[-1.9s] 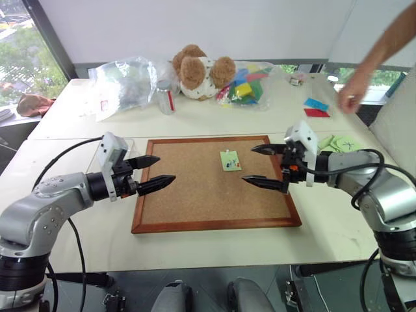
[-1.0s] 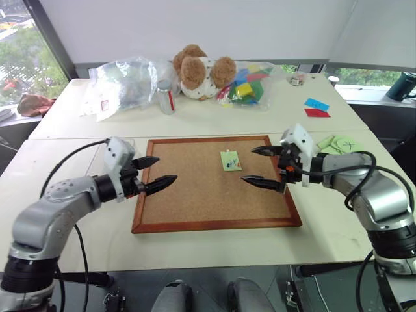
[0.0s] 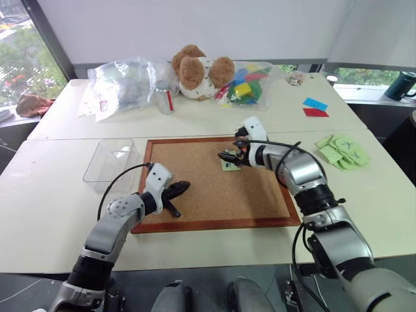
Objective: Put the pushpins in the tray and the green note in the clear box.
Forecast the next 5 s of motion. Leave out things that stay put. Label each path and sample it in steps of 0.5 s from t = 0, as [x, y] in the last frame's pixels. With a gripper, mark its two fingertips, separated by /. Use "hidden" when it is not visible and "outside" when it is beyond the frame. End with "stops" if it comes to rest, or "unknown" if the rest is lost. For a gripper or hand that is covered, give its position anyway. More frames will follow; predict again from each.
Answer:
white pushpin: [228, 151] hidden hidden hidden [287, 159] hidden hidden hidden hidden [288, 161] [288, 161]
right gripper: [233, 143]/[218, 154] [226, 149]/[219, 153] [249, 147]/[244, 153] [272, 146]/[270, 152] [282, 149]/[281, 155] [261, 154]/[254, 162] [240, 158]/[227, 169] [239, 153]/[237, 156] [243, 143]/[244, 145] [259, 135]/[259, 137] [268, 142]/[268, 145]

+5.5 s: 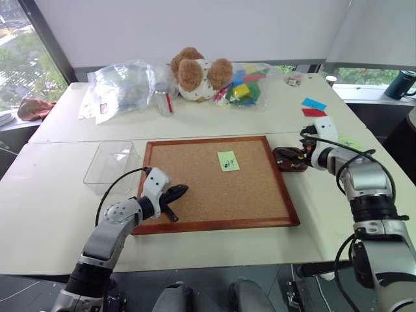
green note: [228, 161] [228, 161] [228, 161] [227, 161] [229, 148] [223, 148] [218, 152] [214, 154] [210, 155] [205, 155] [202, 155]
black pushpin: [227, 165] [227, 165] [227, 165] [225, 166] [226, 153] [222, 154] [216, 158] [213, 161] [212, 156] [213, 150] hidden
left gripper: [187, 186]/[188, 188] [187, 186]/[188, 188] [187, 186]/[188, 188] [187, 186]/[188, 188] [187, 185]/[189, 188] [196, 152]/[195, 157] [215, 137]/[210, 146] [225, 141]/[219, 151] [219, 147]/[216, 153] [212, 149]/[212, 152] [210, 148]/[210, 151]
right gripper: [277, 149]/[278, 152] [251, 146]/[237, 159] [230, 155]/[220, 166] [224, 162]/[222, 165] [224, 151]/[224, 153] [220, 152]/[219, 154] [214, 156]/[214, 158] [211, 159]/[211, 161] [210, 155]/[210, 157] [228, 149]/[229, 152] [271, 152]/[272, 156]

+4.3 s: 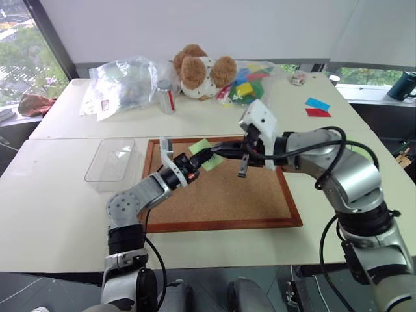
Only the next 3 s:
green note: [207, 155] [203, 155] [202, 155] [202, 156] [176, 134] [104, 120] [110, 151]
left gripper: [213, 149]/[213, 152] [211, 148]/[210, 151] [211, 148]/[210, 151] [211, 150]/[210, 153] [184, 125]/[184, 128] [109, 115]/[111, 118] [118, 141]/[119, 144]
right gripper: [211, 148]/[211, 150] [254, 151]/[255, 154] [289, 152]/[290, 159] [287, 152]/[286, 157] [266, 138]/[257, 159] [241, 138]/[235, 168] [239, 139]/[233, 170]

